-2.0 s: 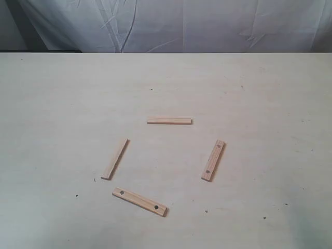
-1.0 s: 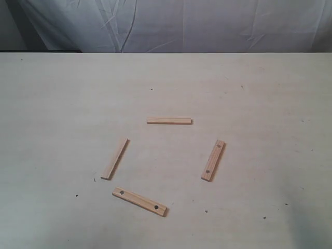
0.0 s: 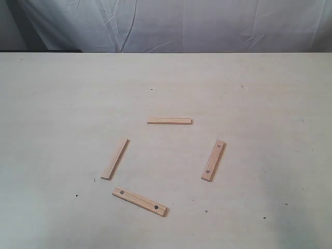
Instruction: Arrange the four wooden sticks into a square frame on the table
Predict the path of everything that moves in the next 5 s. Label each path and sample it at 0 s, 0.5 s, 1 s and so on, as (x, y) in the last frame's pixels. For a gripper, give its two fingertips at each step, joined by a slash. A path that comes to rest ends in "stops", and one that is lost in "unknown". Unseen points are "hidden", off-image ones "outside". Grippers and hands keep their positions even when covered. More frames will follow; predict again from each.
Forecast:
wooden stick with two dots: (213, 160) (213, 160) (213, 160) (213, 160) (213, 160) (208, 149) (198, 127) (187, 126) (185, 132) stops
robot's right gripper: outside outside (260, 127)/(260, 127) (213, 148)/(213, 148) (205, 151)/(224, 159) (212, 162)/(221, 166) (199, 129)/(209, 131) (183, 129)/(192, 129) (181, 133)/(190, 133) (176, 118)/(191, 119) (166, 125)/(185, 125)

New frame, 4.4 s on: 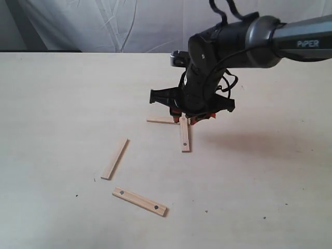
plain wooden stick: (115, 159) (115, 159) (115, 159) (115, 159) (115, 159) (115, 159) (115, 159) (115, 159) (114, 158) (117, 154) (128, 145)
robot's left gripper: outside outside outside outside outside (49, 100)/(49, 100) (105, 151)/(106, 151) (107, 154)/(123, 160) (111, 157)/(119, 160) (115, 145)/(123, 148) (145, 129)/(154, 130)
robot's right gripper: (176, 121)/(193, 122) (165, 122)/(185, 123) (152, 152)/(171, 145) (168, 155)/(186, 145) (173, 149)/(190, 137) (181, 142)/(198, 131) (215, 122)/(233, 118) (212, 118)/(231, 116) (211, 116)/(230, 113) (211, 116)/(229, 113) (214, 116)/(233, 113)

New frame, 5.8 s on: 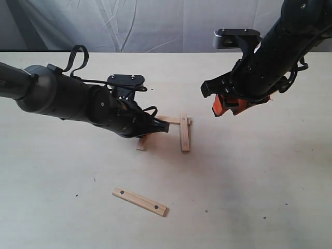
wooden stick with two dots: (140, 201) (140, 201) (140, 201) (140, 201) (140, 201) (140, 200) (151, 170) (161, 142) (164, 136) (163, 141) (159, 140)
robot's left gripper: (145, 131)/(154, 132) (145, 131)/(154, 132) (128, 115)/(143, 116) (53, 96)/(58, 97) (61, 90)/(61, 90) (62, 87)/(62, 87) (63, 85)/(63, 85) (65, 83)/(66, 83) (69, 82)/(69, 82) (69, 82)/(69, 82) (76, 91)/(76, 91)
robot's right gripper: (213, 114)/(232, 112) (213, 114)/(232, 112) (210, 112)/(229, 110) (151, 163)/(167, 151) (132, 219)/(148, 191) (135, 207)/(143, 192) (140, 188)/(144, 177) (172, 139)/(174, 129) (164, 145)/(166, 136) (160, 144)/(163, 135) (152, 141)/(155, 133)

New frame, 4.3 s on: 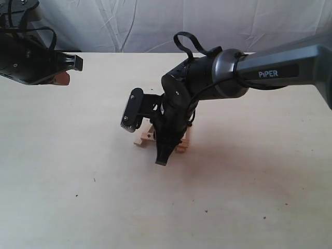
wooden stick with two dots: (184, 134) (181, 134) (178, 134) stops
wooden stick with two dots: (164, 141) (160, 140) (156, 140) stops
robot's left gripper: (69, 82)/(69, 82) (75, 92)/(76, 92) (76, 91)/(76, 91) (87, 92)/(87, 92) (68, 73)/(68, 73) outside outside stops
robot's right gripper: (163, 145)/(166, 136) (154, 142)/(157, 134) (147, 144)/(157, 126) (200, 111)/(200, 111) (296, 101)/(297, 101) outside outside outside outside outside outside

